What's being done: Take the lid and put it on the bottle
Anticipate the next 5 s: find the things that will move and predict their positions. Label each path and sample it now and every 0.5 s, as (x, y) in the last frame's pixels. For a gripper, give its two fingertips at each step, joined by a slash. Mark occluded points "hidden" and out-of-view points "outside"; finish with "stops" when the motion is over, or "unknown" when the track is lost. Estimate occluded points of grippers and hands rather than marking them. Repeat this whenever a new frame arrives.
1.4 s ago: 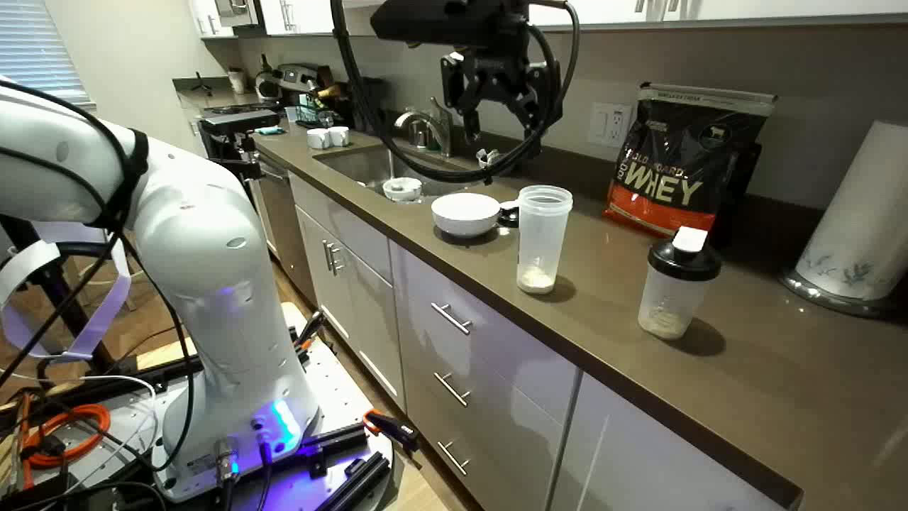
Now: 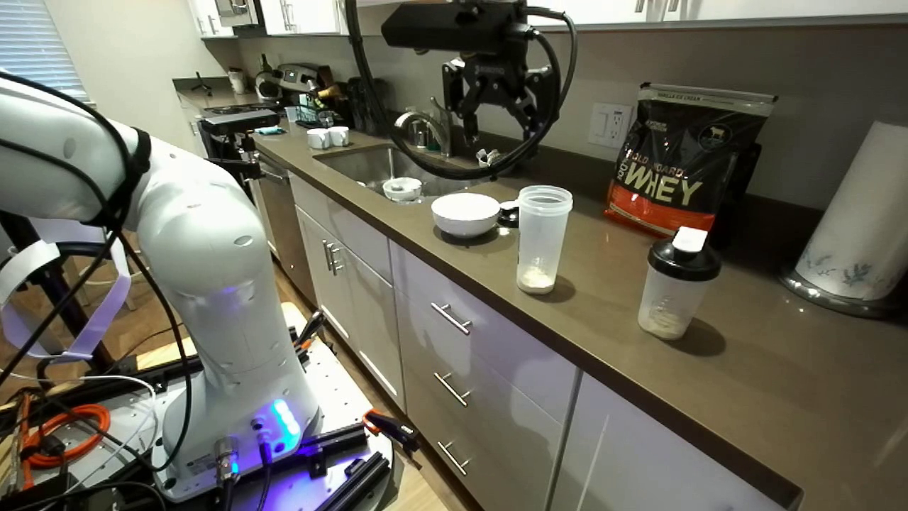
gripper: (529, 158)/(476, 145) (530, 158)/(477, 145) (513, 146)/(463, 136) (512, 144)/(467, 137) (517, 145)/(476, 139) (526, 154)/(488, 147) (530, 157)/(494, 150) (522, 172)/(489, 162) (518, 178)/(486, 168) (521, 184)/(490, 174) (520, 195)/(491, 185)

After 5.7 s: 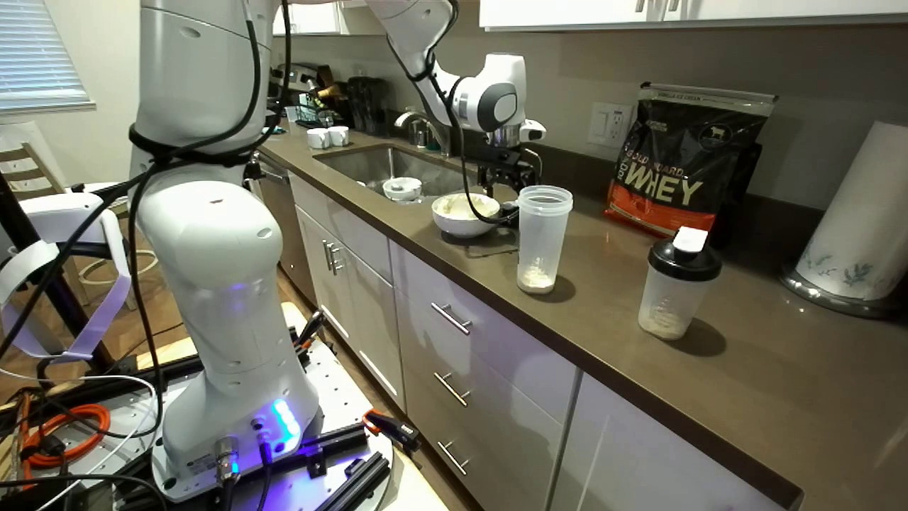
black lid with white flip cap: (519, 214) (519, 214) (519, 214) (519, 214) (517, 206) (509, 192) (506, 175) (503, 159) (505, 141) (509, 129) (513, 129)
gripper: (521, 209)/(491, 202) (518, 215)/(494, 209) (514, 213)/(502, 209) (513, 212)/(501, 209) (513, 204)/(501, 201) (508, 194)/(496, 191) (504, 179)/(491, 177) (499, 161)/(486, 160) (502, 139)/(488, 139) (504, 128)/(490, 129) (505, 126)/(490, 127)

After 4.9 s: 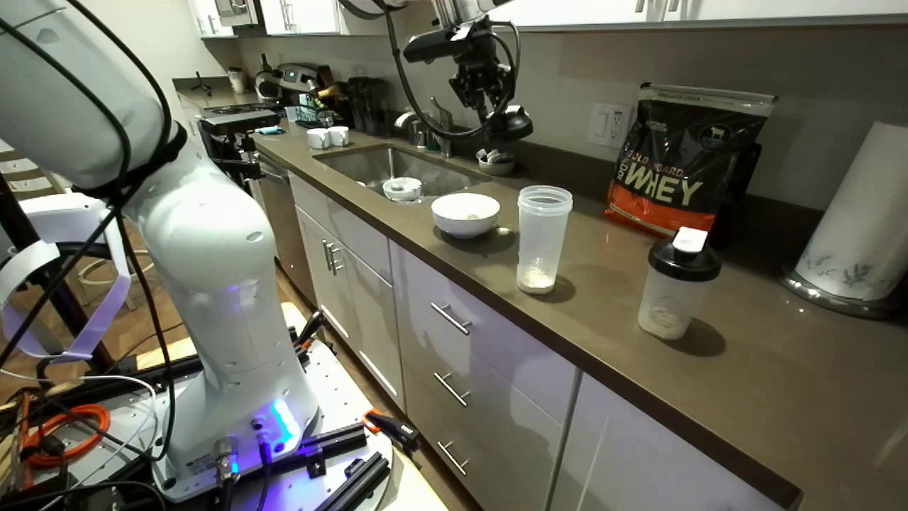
black lid with white flip cap: (509, 125) (522, 142) (534, 159) (542, 173) (543, 180) (545, 183) (547, 187) stops
gripper: (503, 126)/(489, 126) (514, 139)/(499, 137) (527, 161)/(514, 156) (531, 176)/(518, 170) (532, 183)/(518, 176) (534, 184)/(521, 178) (535, 189)/(522, 183) (540, 188)/(527, 181) (542, 188)/(529, 182) (542, 190)/(529, 184) (542, 190)/(517, 178)

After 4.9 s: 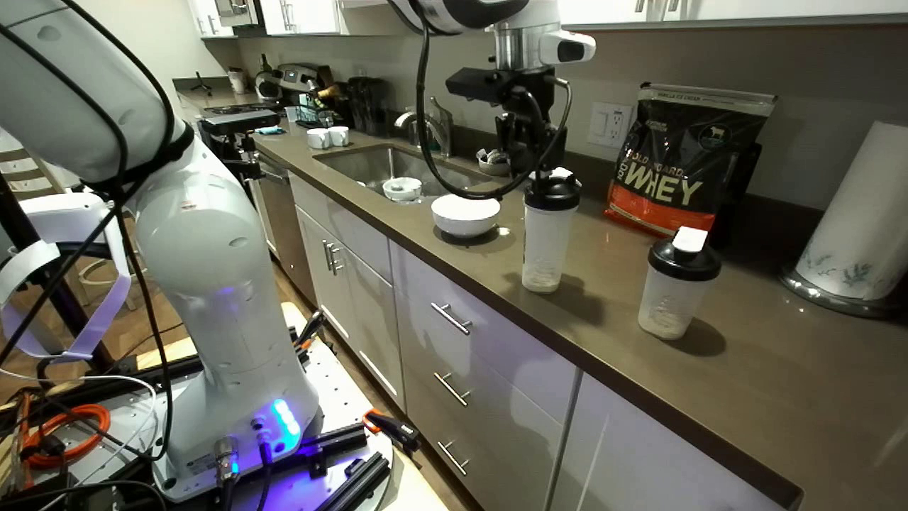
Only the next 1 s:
gripper: (542, 191)/(519, 180) (538, 175)/(505, 163) (514, 162)/(482, 149)

